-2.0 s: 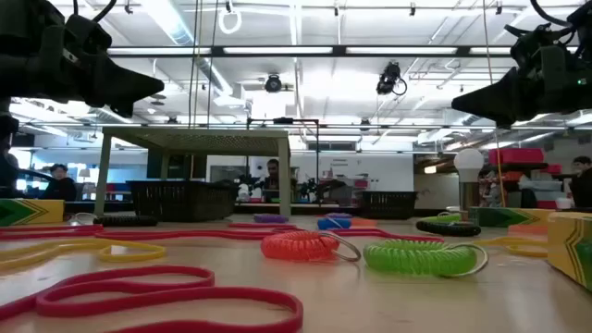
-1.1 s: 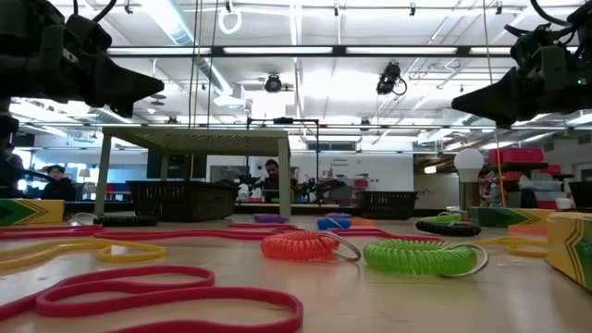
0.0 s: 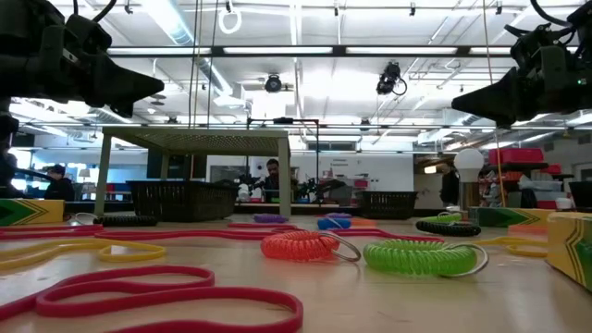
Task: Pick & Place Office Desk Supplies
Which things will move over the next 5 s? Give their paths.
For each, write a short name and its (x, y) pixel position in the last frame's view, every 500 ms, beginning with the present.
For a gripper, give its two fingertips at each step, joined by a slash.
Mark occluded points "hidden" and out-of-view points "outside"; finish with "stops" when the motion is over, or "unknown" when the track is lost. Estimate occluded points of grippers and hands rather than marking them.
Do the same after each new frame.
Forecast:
black plastic basket: (388, 204) (388, 204) (388, 204) (388, 204) (388, 204) (388, 204) (388, 204) (388, 204) (388, 204) (384, 188) (353, 125)
robot's right gripper: (454, 104)/(452, 106) (454, 104)/(452, 106) (454, 104)/(452, 106) (453, 94)/(451, 96) (449, 64)/(449, 68) (414, 90)/(414, 90) (398, 123)/(398, 123) (383, 163)/(386, 162) (384, 196)/(385, 192) (387, 193)/(387, 193) (329, 92)/(329, 92)

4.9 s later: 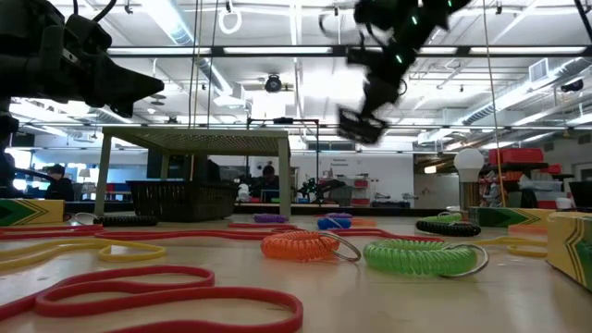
black plastic basket: (361, 126) (321, 119) (282, 113) (257, 109) (254, 111) (253, 113) (252, 118) stops
robot's left gripper: (163, 89)/(162, 87) (163, 89)/(162, 87) (163, 89)/(162, 87) (163, 89)/(162, 87) (163, 89)/(162, 87) (163, 89)/(162, 87) (163, 86)/(161, 84) (168, 59)/(168, 56) (172, 35)/(172, 35) (213, 63)/(213, 63) (241, 100)/(237, 101)
robot's right gripper: (351, 116)/(351, 115) (285, 100)/(284, 99) (281, 115)/(280, 114) (279, 115)/(278, 114) (277, 114)/(275, 111) (276, 114)/(274, 111) (274, 107)/(269, 100) (323, 86)/(323, 86) (358, 87)/(358, 87) (368, 92)/(368, 92) (367, 92)/(367, 92)

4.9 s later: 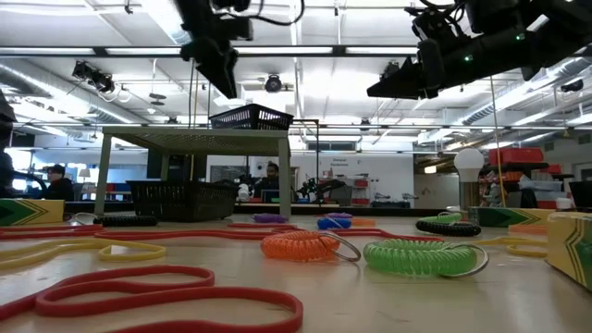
black plastic basket: (252, 119) (252, 119) (241, 118) (207, 118) (190, 119) (189, 120) (188, 122) (188, 125) stops
robot's left gripper: (236, 98)/(232, 99) (240, 115)/(233, 117) (233, 118)/(232, 118) (192, 106)/(192, 106) (190, 112)/(189, 112) (187, 113)/(187, 113) (187, 117)/(187, 118) (186, 117)/(185, 117) (186, 117)/(185, 117) (186, 112)/(183, 114) (180, 110)/(175, 111)

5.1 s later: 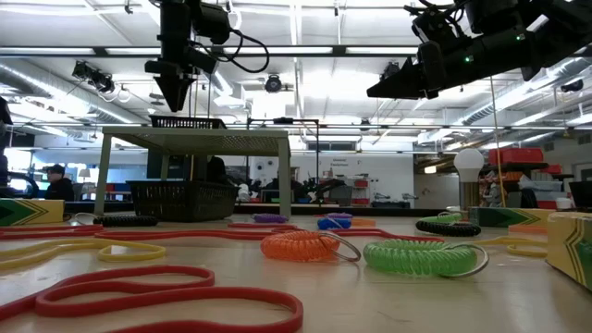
black plastic basket: hidden hidden hidden hidden hidden hidden hidden hidden hidden (413, 115) (307, 147)
yellow and green crayon box: (581, 252) (581, 252) (581, 252) (581, 252) (581, 252) (581, 252) (581, 252) (581, 252) (581, 252) (543, 260) (540, 261)
green coil keychain: (423, 258) (423, 258) (423, 258) (423, 258) (423, 258) (423, 258) (423, 258) (423, 258) (423, 258) (411, 258) (410, 258)
robot's left gripper: (180, 109)/(174, 112) (167, 119)/(158, 123) (165, 112)/(158, 117) (162, 95)/(160, 96) (250, 86)/(250, 86) (285, 66)/(285, 65) (271, 73)/(271, 73) (269, 84)/(269, 84) (264, 103)/(264, 103) stops
robot's right gripper: (367, 93)/(367, 93) (367, 92)/(367, 92) (367, 92)/(367, 92) (366, 88)/(366, 88) (365, 76)/(364, 76) (393, 108)/(393, 108) (549, 116)/(537, 125) outside outside (445, 121)/(445, 123) (341, 152)/(343, 153)

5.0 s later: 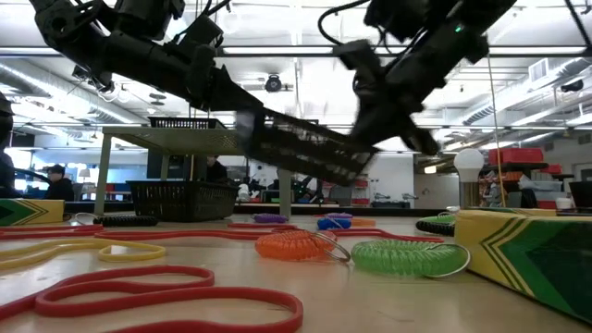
black plastic basket: (307, 147) (291, 181) (289, 194) (288, 198) (289, 199) (289, 199) (289, 199) (293, 142) (299, 71) (282, 85) (266, 109)
robot's left gripper: (263, 106)/(263, 106) (263, 101)/(263, 101) (263, 93)/(263, 92) (257, 73)/(257, 72) (268, 49)/(268, 49) (300, 101)/(300, 100) (299, 170)/(302, 174) (296, 183)/(296, 183) (306, 29)/(306, 27) (282, 59)/(282, 59) (265, 96)/(265, 96)
robot's right gripper: (341, 152)/(343, 153) (334, 184)/(336, 185) (329, 178)/(335, 183) (355, 161)/(362, 167) (373, 139)/(373, 139) (372, 131)/(372, 131) (372, 134)/(373, 134) stops

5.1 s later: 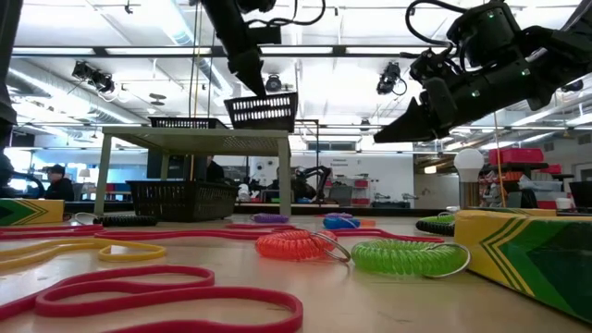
black plastic basket: (263, 114) (253, 123) (254, 127) (253, 130) (253, 130) (253, 130) (253, 130) (253, 130) (252, 130) stops
robot's left gripper: (264, 99)/(264, 99) (257, 110)/(257, 110) (257, 116)/(257, 117) (259, 111)/(259, 113) (259, 105)/(258, 108) (234, 110)/(232, 110) (226, 115)/(226, 115) (223, 115)/(223, 115) (224, 118)/(223, 118) (223, 115)/(223, 115) (241, 81)/(241, 81)

